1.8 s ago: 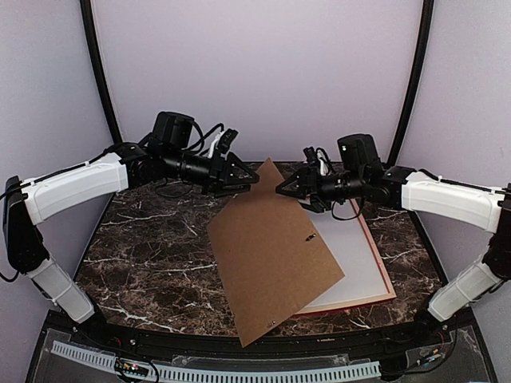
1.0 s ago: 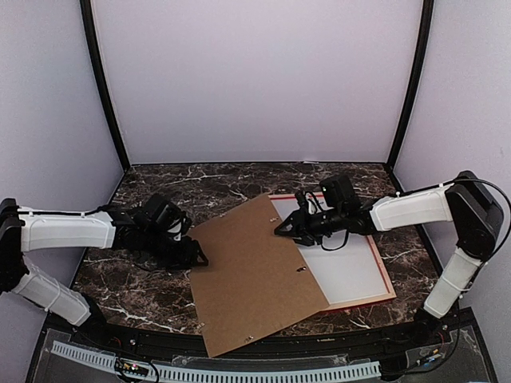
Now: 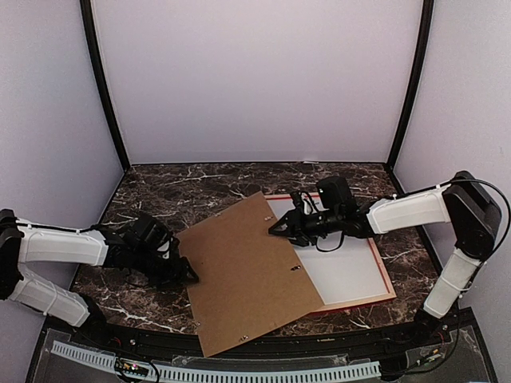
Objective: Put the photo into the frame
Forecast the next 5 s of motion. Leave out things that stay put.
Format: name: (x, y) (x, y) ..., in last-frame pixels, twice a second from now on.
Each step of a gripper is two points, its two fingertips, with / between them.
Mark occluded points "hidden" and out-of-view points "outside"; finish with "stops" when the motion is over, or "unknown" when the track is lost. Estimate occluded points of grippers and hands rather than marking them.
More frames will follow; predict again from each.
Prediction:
brown backing board: (237, 263) (244, 263) (245, 261) (274, 239) (311, 212) (347, 185) (349, 189) (348, 194) (339, 211) (317, 229) (289, 246)
wooden picture frame with red trim: (320, 243) (320, 243) (320, 243) (320, 243) (320, 243) (320, 243) (320, 243) (314, 243) (283, 252) (270, 258) (270, 258)
robot's left gripper: (182, 286)/(198, 280) (194, 281)/(208, 275) (191, 274)/(207, 270) (195, 260)/(213, 255) (222, 237)/(243, 234) (253, 245)/(273, 247) (257, 249)/(271, 251) (258, 249)/(266, 249) (223, 250)/(229, 250) (206, 264)/(217, 263) (190, 243)/(209, 239)
robot's right gripper: (269, 232)/(277, 238) (273, 245)/(279, 249) (277, 243)/(278, 245) (294, 223)/(294, 224) (360, 179)/(360, 179) (385, 173)/(385, 173) (384, 177)/(384, 178) (384, 182)/(384, 182) (377, 196)/(377, 197) (353, 209)/(353, 210) (322, 223)/(322, 224)

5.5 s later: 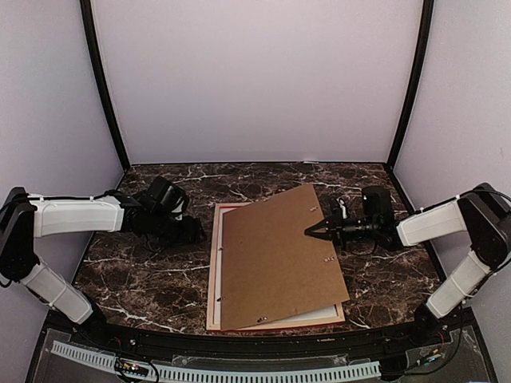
robot's left gripper: (188, 242)/(206, 238) (192, 245)/(210, 240) (194, 247)/(212, 243) (197, 252)/(214, 246) (198, 253)/(216, 248) (199, 259)/(216, 253) (207, 266)/(224, 261) (209, 266)/(226, 261) stops
robot's right gripper: (306, 233)/(306, 233) (303, 231)/(303, 231) (302, 230)/(303, 230) (302, 231)/(302, 232) (300, 231)/(300, 231) (298, 231)/(298, 231) (297, 234)/(299, 236) (293, 240)/(303, 249) (286, 241)/(308, 249) (288, 241)/(312, 249) (296, 239)/(322, 246)

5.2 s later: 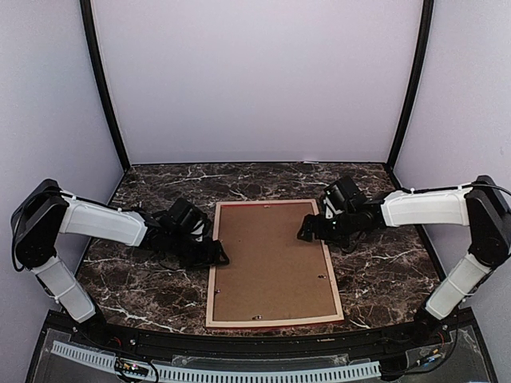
robot's left gripper: (210, 266)/(228, 262) (207, 265)/(225, 262) (200, 254)/(219, 252) (200, 242)/(220, 243) (202, 242)/(218, 245) (206, 240)/(216, 243) (209, 238)/(215, 240) (203, 235)/(221, 239) (193, 256)/(218, 262) (195, 277)/(213, 286) (198, 281)/(212, 288)
robot's right gripper: (298, 236)/(325, 242) (305, 238)/(330, 241) (310, 242)/(326, 243) stops

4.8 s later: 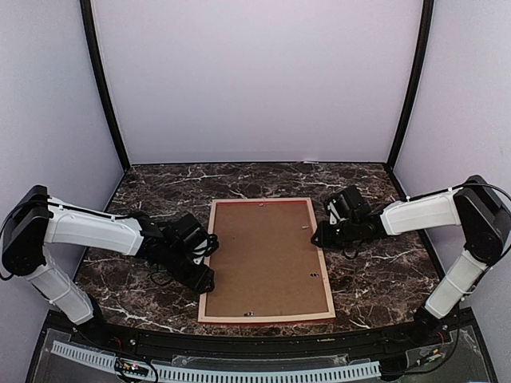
brown backing board: (263, 254) (263, 254) (263, 253) (261, 252) (261, 252) (261, 252) (261, 252) (261, 252) (263, 258) (263, 265) (263, 265)
wooden picture frame with red trim: (263, 254) (263, 254) (263, 253) (261, 252) (261, 252) (261, 252) (261, 252) (261, 252) (263, 258) (263, 265) (263, 265)
robot's left gripper: (197, 281)/(212, 289) (201, 281)/(211, 287) (201, 282)/(210, 287) (198, 276)/(210, 283) (196, 263)/(217, 275) (190, 252)/(210, 257) (203, 246)/(215, 249) (204, 248)/(213, 250) (206, 250)/(212, 251) (205, 256)/(210, 256) (205, 256)/(210, 256)
robot's right gripper: (312, 241)/(320, 243) (312, 241)/(320, 243) (311, 241)/(320, 243) (310, 241)/(319, 243) (310, 241)/(319, 243) (311, 251)/(326, 253) (312, 252)/(329, 254) (313, 252)/(331, 253) (314, 243)/(335, 245) (310, 242)/(331, 244) (308, 239)/(328, 243)

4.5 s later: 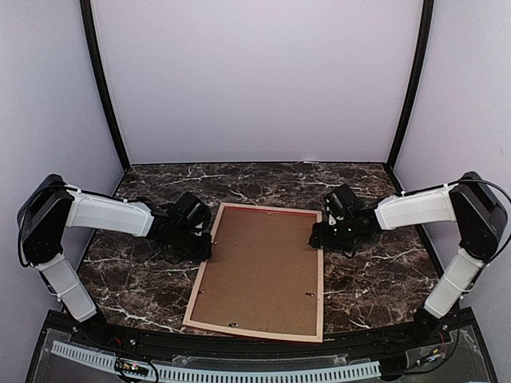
robot's right gripper: (310, 242)/(331, 244) (308, 239)/(328, 243) (308, 238)/(325, 240) (309, 242)/(325, 241) (311, 244)/(323, 242) (313, 243)/(322, 241) (312, 241)/(320, 238) (310, 241)/(320, 237) (311, 240)/(320, 236) (310, 235)/(320, 230) (306, 225)/(322, 220)

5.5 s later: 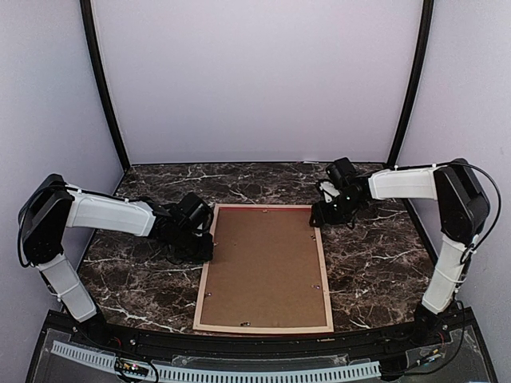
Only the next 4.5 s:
robot's right gripper: (311, 224)/(328, 222) (312, 236)/(329, 233) (312, 236)/(329, 233) (313, 233)/(331, 232) (316, 235)/(333, 233) (315, 236)/(333, 234) (317, 239)/(335, 237) (315, 243)/(333, 241) (312, 243)/(330, 242) (310, 237)/(327, 236)

